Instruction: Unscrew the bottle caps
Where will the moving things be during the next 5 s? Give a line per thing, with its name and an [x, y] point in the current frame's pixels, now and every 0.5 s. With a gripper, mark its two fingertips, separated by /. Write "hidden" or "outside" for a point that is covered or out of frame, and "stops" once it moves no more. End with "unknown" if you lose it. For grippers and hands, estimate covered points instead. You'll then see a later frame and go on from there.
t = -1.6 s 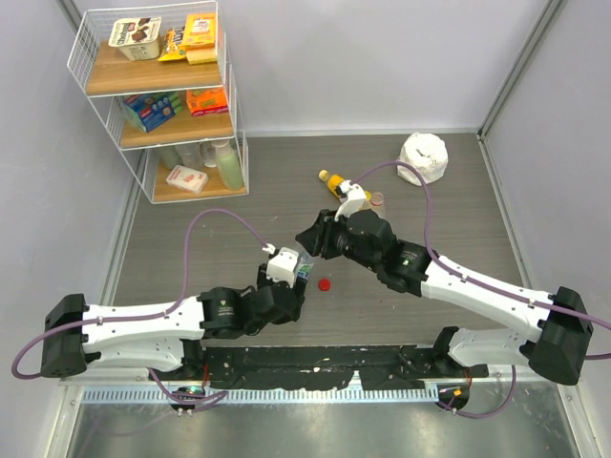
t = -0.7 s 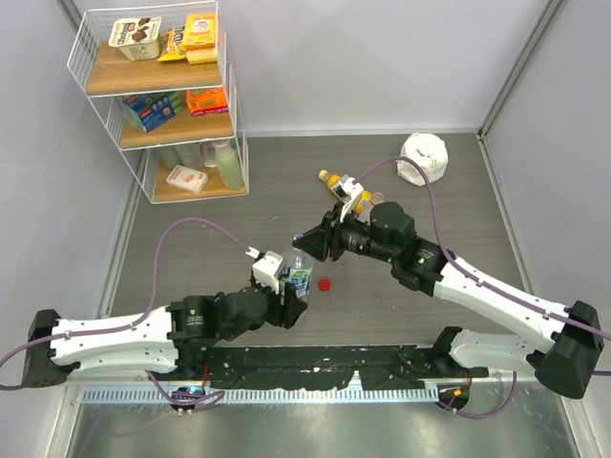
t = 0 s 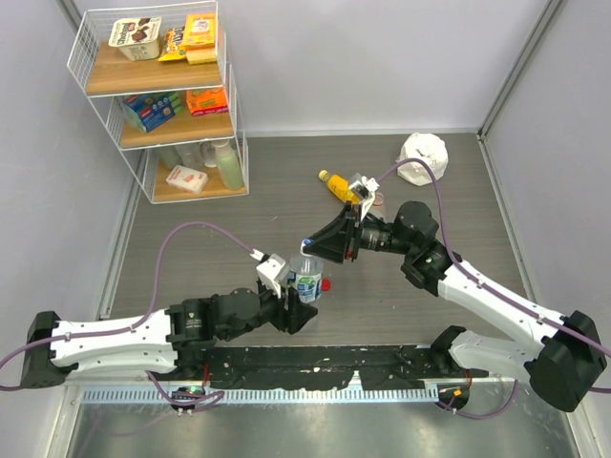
clear water bottle with blue label: [306, 275] [305, 274] [304, 274] [303, 274] [302, 273] [299, 272] [279, 267] [276, 268] [281, 271] [289, 271] [295, 272]
white bottle cap: [306, 246] [307, 247] [308, 249] hidden hidden hidden hidden hidden [323, 269] hidden [323, 269]
robot's left gripper: [299, 295]/[315, 307] [296, 297]/[313, 308] [290, 299]/[308, 309] [289, 297]/[307, 306] [288, 295]/[307, 305] [287, 294]/[306, 303] [272, 292]/[292, 298] [265, 290]/[284, 296] [266, 295]/[287, 302] [279, 292]/[298, 301] [284, 295]/[302, 304]
robot's right gripper: [304, 248]/[306, 241] [308, 237]/[312, 223] [305, 228]/[317, 215] [291, 241]/[306, 233] [293, 246]/[300, 243] [299, 241]/[305, 237] [310, 238]/[318, 234] [310, 260]/[329, 254] [304, 256]/[327, 244] [292, 264]/[306, 247] [286, 258]/[294, 250]

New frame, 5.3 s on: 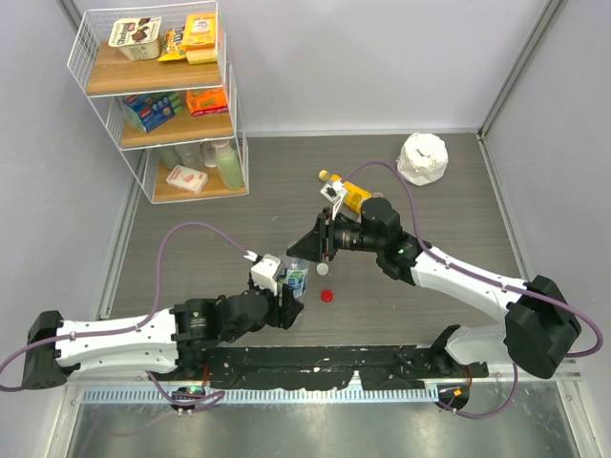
clear water bottle with blue label: [296, 272] [301, 266] [305, 239] [303, 217] [285, 204] [279, 207] stops
robot's left gripper: [284, 294]/[302, 304] [276, 291]/[306, 305] [272, 289]/[302, 302] [270, 290]/[301, 302] [265, 289]/[296, 301] [261, 289]/[293, 301] [261, 290]/[293, 302] [263, 293]/[294, 305] [264, 295]/[296, 307] [268, 301]/[298, 314] [273, 305]/[303, 319]
robot's right gripper: [288, 252]/[292, 248] [294, 246]/[301, 241] [304, 214]/[314, 209] [298, 193]/[309, 187] [278, 187]/[288, 181] [268, 195]/[284, 185] [268, 188]/[295, 174] [289, 177]/[322, 163] [328, 143]/[362, 138] [345, 166]/[372, 165] [338, 185]/[361, 184]

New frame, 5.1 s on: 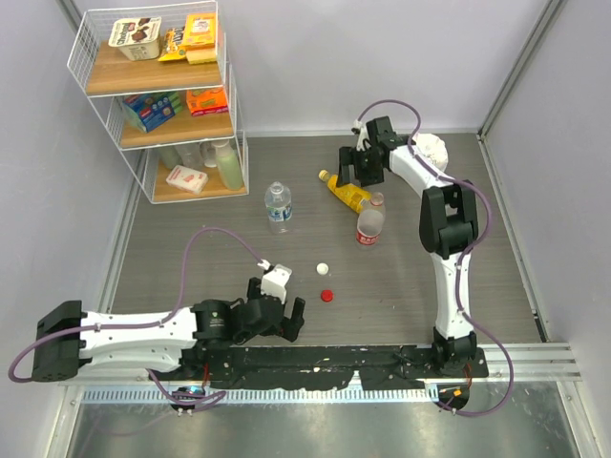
yellow juice bottle: [347, 192] [362, 195] [376, 178] [386, 130] [351, 167] [331, 221] [332, 222] [332, 219] [331, 220] [330, 222] [314, 240]
robot's left gripper: [273, 305]/[303, 320] [277, 301]/[306, 316] [278, 296]/[308, 311] [276, 292]/[307, 307] [281, 283]/[310, 298] [296, 268]/[321, 285] [312, 252]/[331, 260] [330, 255]/[348, 264] [330, 244]/[347, 252] [332, 244]/[346, 250] [312, 260]/[327, 268]
robot's right gripper: [338, 187]/[361, 186] [351, 192]/[364, 191] [364, 170]/[382, 169] [385, 102]/[405, 104] [331, 159]/[347, 155] [318, 211]/[331, 209] [320, 211]/[332, 209] [319, 208]/[330, 207] [318, 209]/[329, 208] [318, 210]/[329, 209] [314, 215]/[331, 213]

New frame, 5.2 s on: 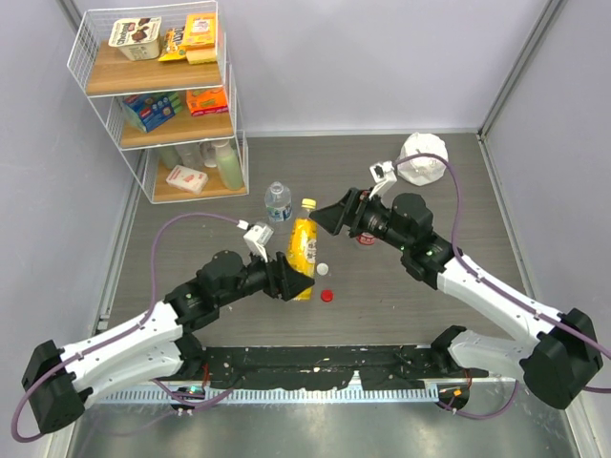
yellow juice bottle: [303, 252] [289, 269] [288, 270] [289, 271] [291, 272] [289, 275] [287, 274] [286, 275] [286, 275] [287, 276] [291, 282]
robot's left gripper: [298, 272]/[313, 279] [283, 288]/[299, 296] [283, 290]/[298, 298] [290, 283]/[307, 294] [298, 284]/[305, 289] [290, 286]/[302, 292] [285, 286]/[298, 293] [285, 287]/[298, 293] [285, 286]/[298, 293] [285, 286]/[298, 293] [297, 292]/[307, 300]
robot's right gripper: [311, 214]/[329, 212] [293, 221]/[309, 221] [291, 227]/[295, 227] [300, 228]/[305, 228] [300, 228]/[305, 227] [294, 225]/[308, 223] [289, 218]/[302, 218] [290, 223]/[302, 223] [288, 225]/[296, 226] [285, 225]/[291, 224] [291, 228]/[293, 226]

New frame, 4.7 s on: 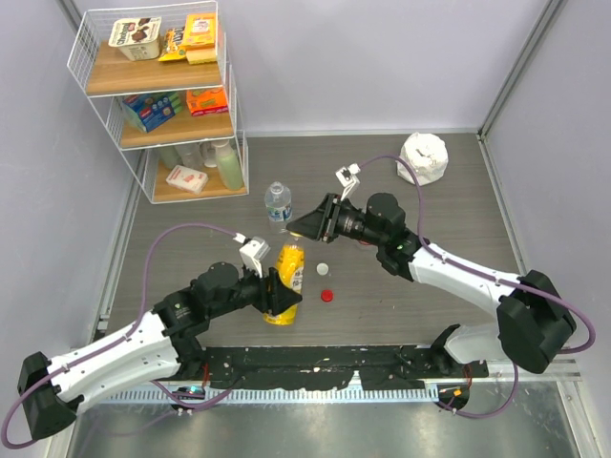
yellow juice bottle: [287, 278] [294, 286] [295, 286] [291, 277] [290, 272] [289, 270] [288, 273] [289, 281] [294, 290] [295, 294] [300, 300]
robot's left gripper: [288, 288]/[301, 296] [302, 296]/[308, 306] [303, 298]/[309, 308] [290, 290]/[303, 298] [286, 282]/[303, 290] [279, 276]/[298, 283] [278, 277]/[297, 284] [283, 286]/[300, 294] [294, 297]/[306, 307] [299, 300]/[308, 311] [297, 308]/[309, 317]
robot's right gripper: [287, 227]/[292, 226] [294, 233]/[293, 228] [294, 232]/[294, 226] [301, 209]/[321, 207] [285, 217]/[312, 216] [291, 220]/[305, 220] [291, 223]/[301, 222] [287, 235]/[294, 231] [294, 243]/[296, 239] [298, 245]/[297, 239] [306, 219]/[312, 205]

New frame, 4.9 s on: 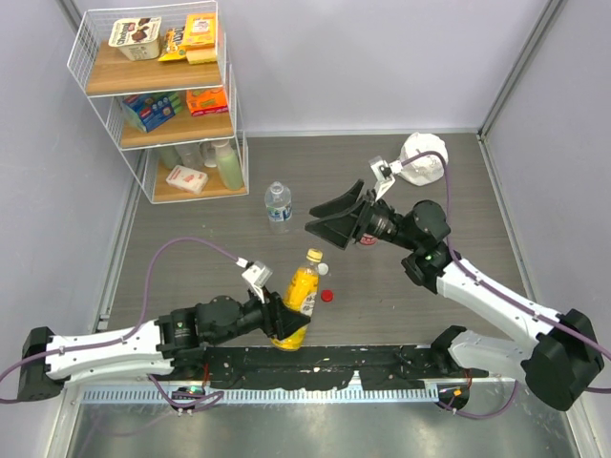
yellow juice bottle: [300, 301] [298, 291] [295, 280] [293, 278] [292, 277] [294, 279] [298, 283] [305, 293] [308, 298] [305, 291] [303, 284]
robot's left gripper: [298, 307]/[309, 316] [290, 298]/[306, 305] [281, 284]/[300, 290] [278, 282]/[297, 288] [279, 283]/[298, 289] [279, 283]/[298, 290] [291, 287]/[308, 295] [310, 302]/[322, 312] [313, 305]/[323, 317] [306, 306]/[319, 317] [290, 288]/[308, 296]
robot's right gripper: [306, 224]/[310, 209] [299, 205]/[322, 203] [299, 226]/[322, 227] [297, 230]/[312, 232] [295, 228]/[306, 230] [296, 230]/[304, 230] [301, 232]/[305, 230] [303, 246]/[303, 240] [308, 247]/[306, 236] [310, 222]/[320, 210] [303, 221]/[328, 219]

